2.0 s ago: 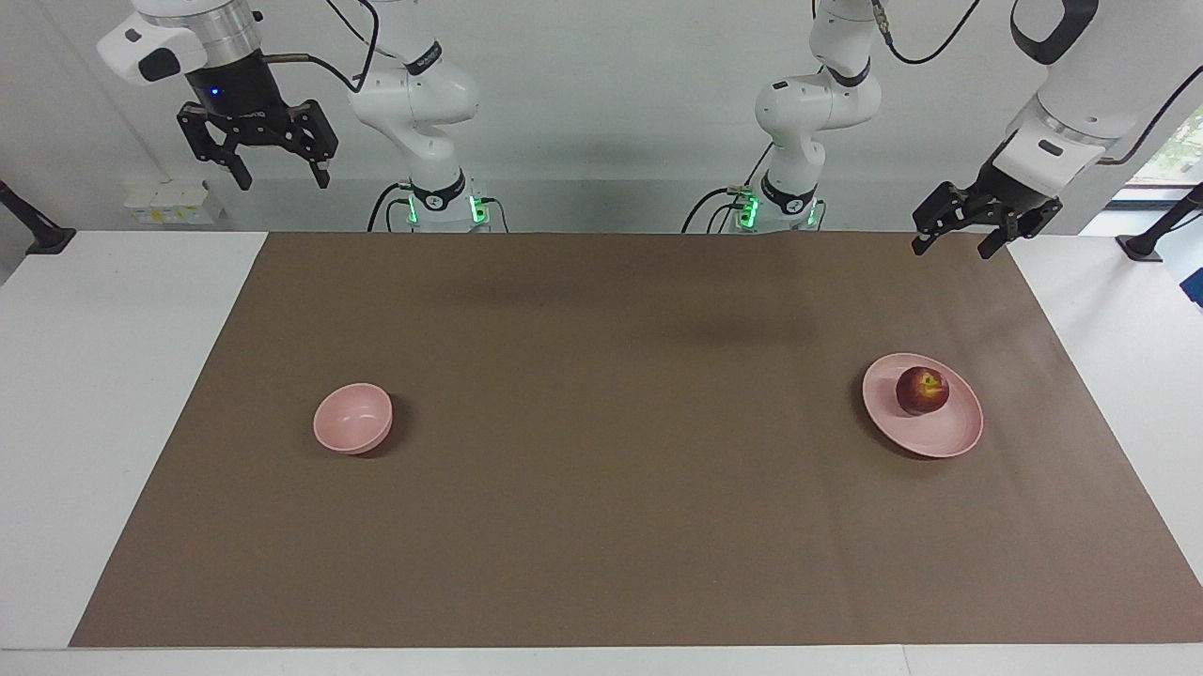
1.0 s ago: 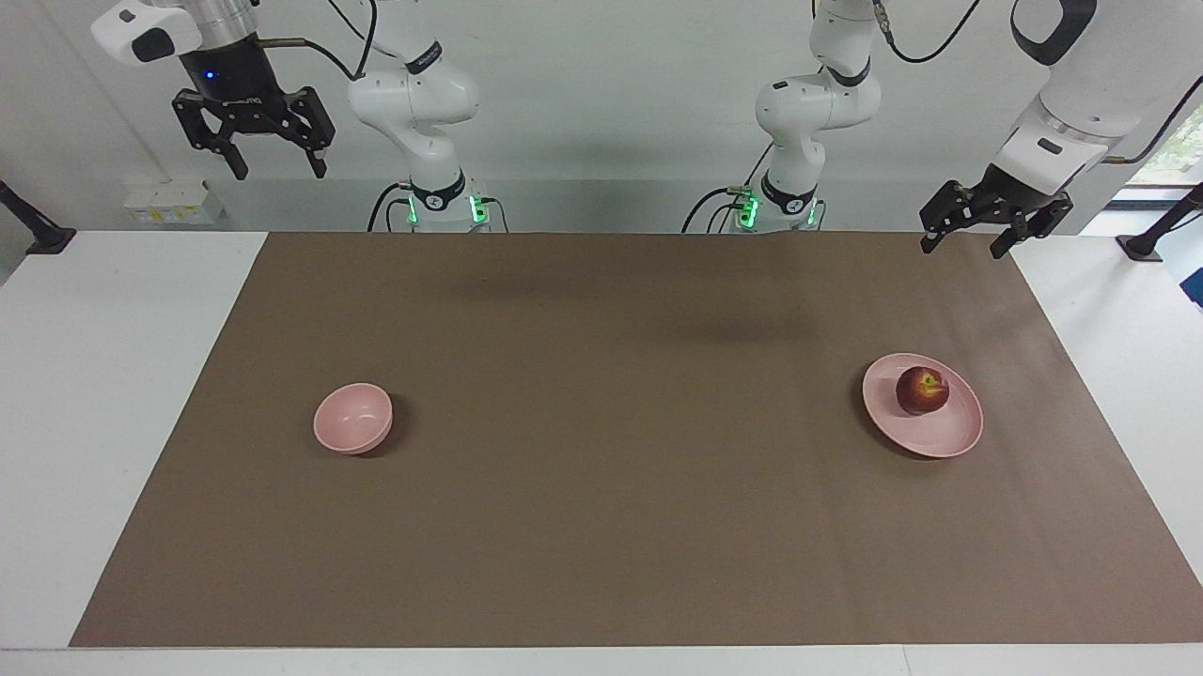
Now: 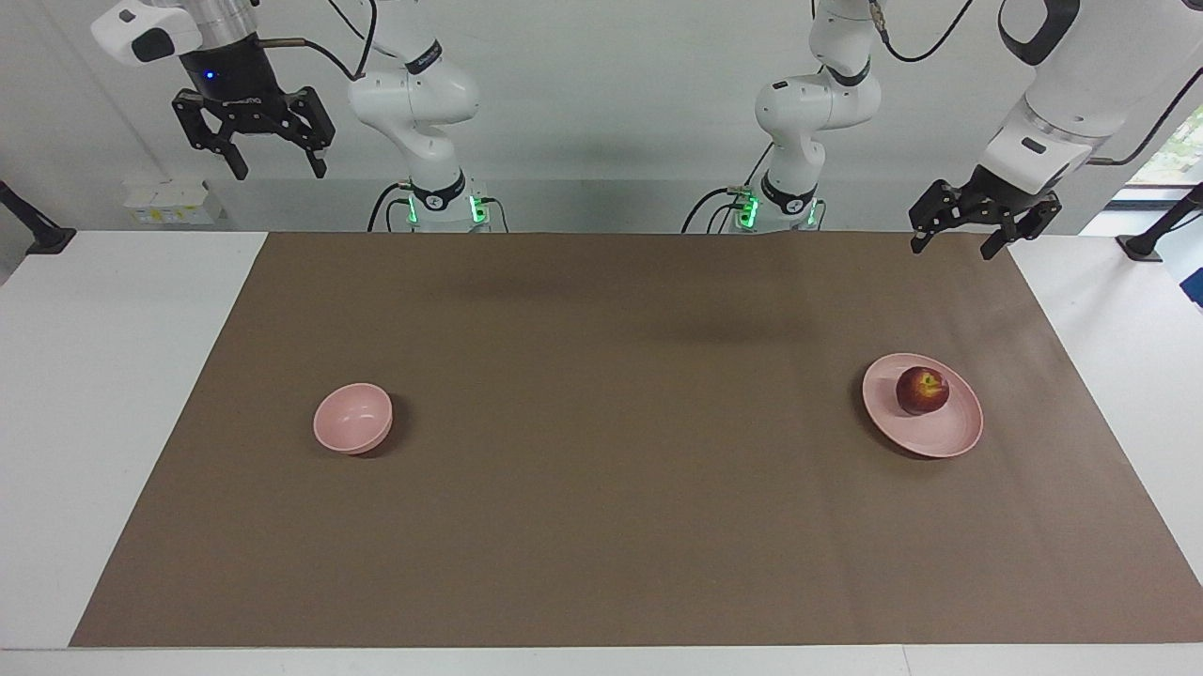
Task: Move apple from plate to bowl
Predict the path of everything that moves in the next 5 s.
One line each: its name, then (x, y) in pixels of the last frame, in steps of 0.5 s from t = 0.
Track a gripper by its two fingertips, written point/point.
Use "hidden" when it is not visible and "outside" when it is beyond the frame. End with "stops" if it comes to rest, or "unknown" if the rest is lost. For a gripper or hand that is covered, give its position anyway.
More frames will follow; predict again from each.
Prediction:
red apple: (921, 391) (921, 391) (921, 391) (921, 391) (921, 391) (921, 391) (926, 381) (884, 365) (795, 341) (717, 301) (653, 261)
robot's left gripper: (919, 248)/(984, 254) (923, 271)/(986, 281) (929, 307)/(989, 321) (912, 342)/(969, 355) (899, 382)/(952, 396) (894, 391)/(940, 403) (900, 383)/(942, 391) (867, 368)/(911, 368) (759, 350)/(797, 343) (691, 308)/(724, 296) (631, 270)/(658, 249)
robot's right gripper: (245, 175)/(318, 173) (244, 174)/(318, 173) (242, 175)/(316, 174) (254, 183)/(326, 182) (264, 198)/(334, 196) (266, 199)/(336, 197) (267, 200)/(336, 197) (268, 191)/(337, 189) (280, 194)/(346, 188) (310, 212)/(369, 201) (374, 247)/(421, 227)

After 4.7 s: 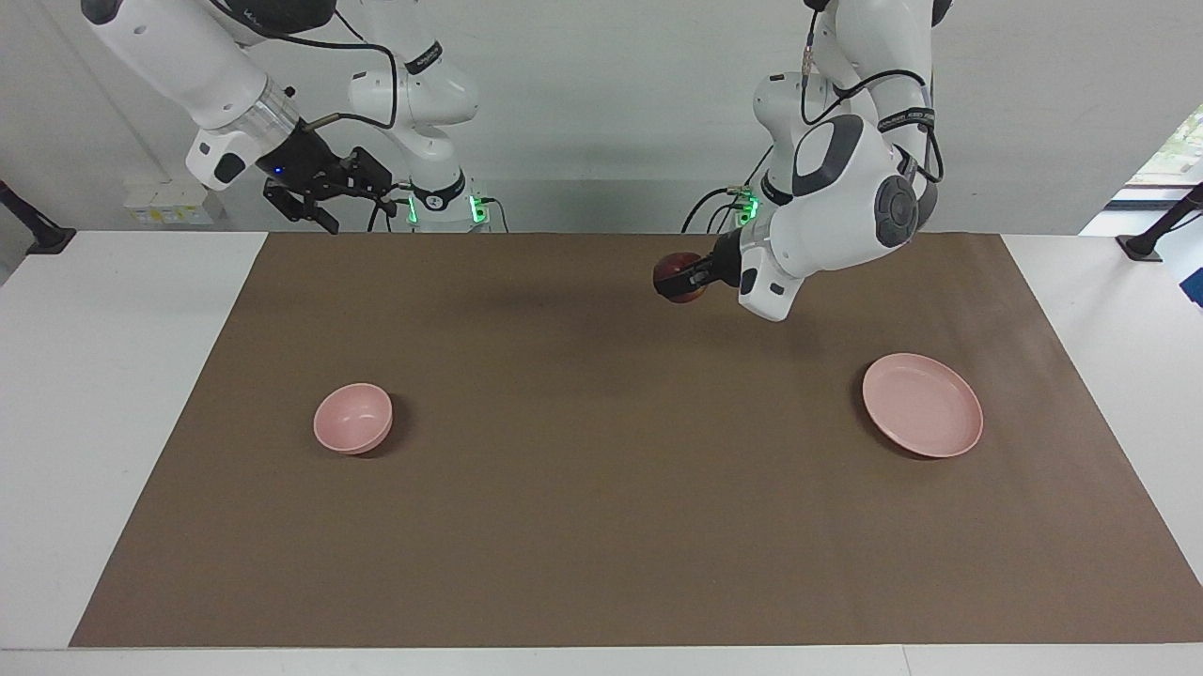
red apple: (680, 278) (629, 247) (585, 225) (558, 219) (526, 213) (507, 219) (493, 225) (489, 216) (484, 210) (477, 206) (473, 208)
robot's left gripper: (659, 288)/(690, 272) (608, 258)/(636, 237) (562, 239)/(589, 215) (538, 234)/(562, 205) (504, 226)/(530, 197) (477, 241)/(503, 209) (471, 243)/(496, 207) (461, 229)/(488, 193) (464, 234)/(490, 197) (447, 218)/(474, 182) (447, 221)/(473, 185)
robot's right gripper: (338, 228)/(392, 212) (399, 251)/(441, 228) (448, 248)/(475, 224) (459, 234)/(474, 214) (468, 223)/(481, 202) (472, 217)/(485, 196) (473, 215)/(487, 194) (467, 225)/(482, 205) (470, 220)/(485, 200) stops

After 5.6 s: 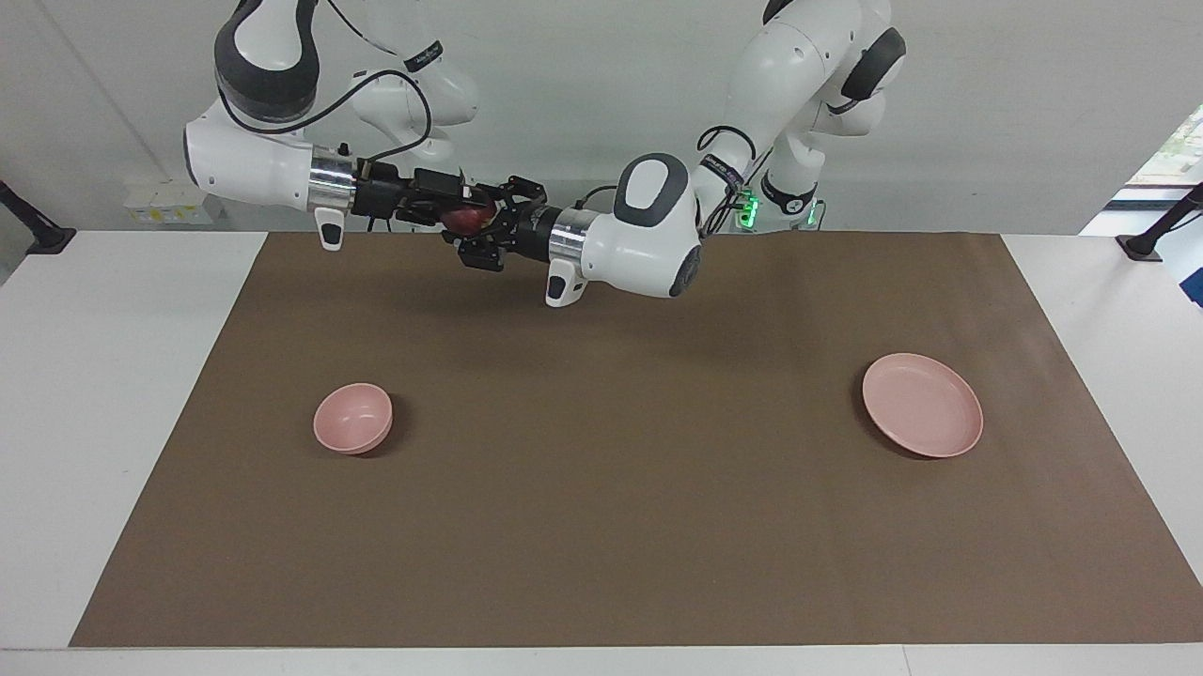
red apple: (468, 212) (434, 249) (394, 298) (366, 359) (349, 394) (345, 410) (346, 415) stops
robot's left gripper: (444, 234)/(475, 190) (509, 298)/(534, 255) (595, 358)/(617, 319) (650, 375)/(679, 345) (740, 400)/(785, 388) (840, 399)/(897, 394) (886, 378)/(944, 369) (888, 360)/(947, 352) (920, 350)/(983, 343) (942, 284)/(1013, 283) (940, 243)/(1010, 243)
robot's right gripper: (472, 216)/(487, 201) (434, 246)/(458, 234) (382, 300)/(419, 293) (347, 371)/(392, 364) (325, 398)/(371, 390) (326, 417)/(371, 410) (328, 419)/(373, 413) (322, 419)/(376, 411) (315, 412)/(371, 403) (291, 348)/(353, 341) (262, 267)/(328, 262)

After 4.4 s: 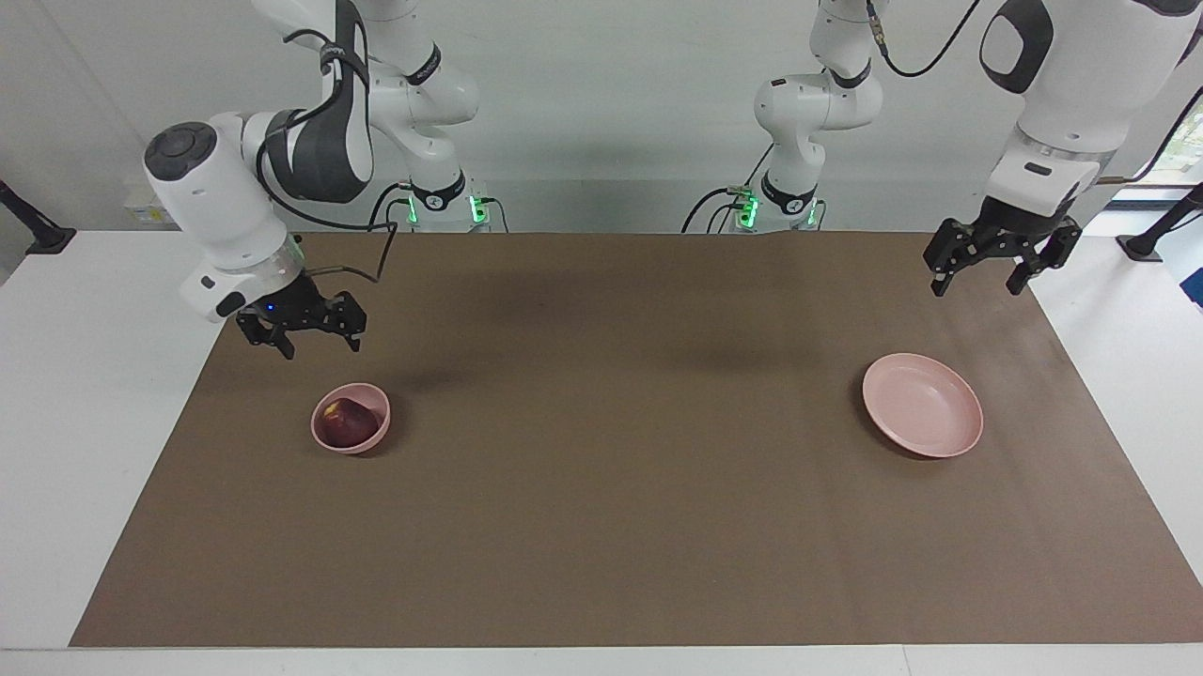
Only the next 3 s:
robot's left gripper: (940, 295)/(1009, 293) (941, 244)/(1012, 244) (945, 242)/(1015, 241) (929, 232)/(995, 234) stops
robot's right gripper: (294, 356)/(355, 349) (266, 275)/(332, 270) (235, 219)/(305, 215) (226, 213)/(298, 213) (239, 214)/(311, 212) stops

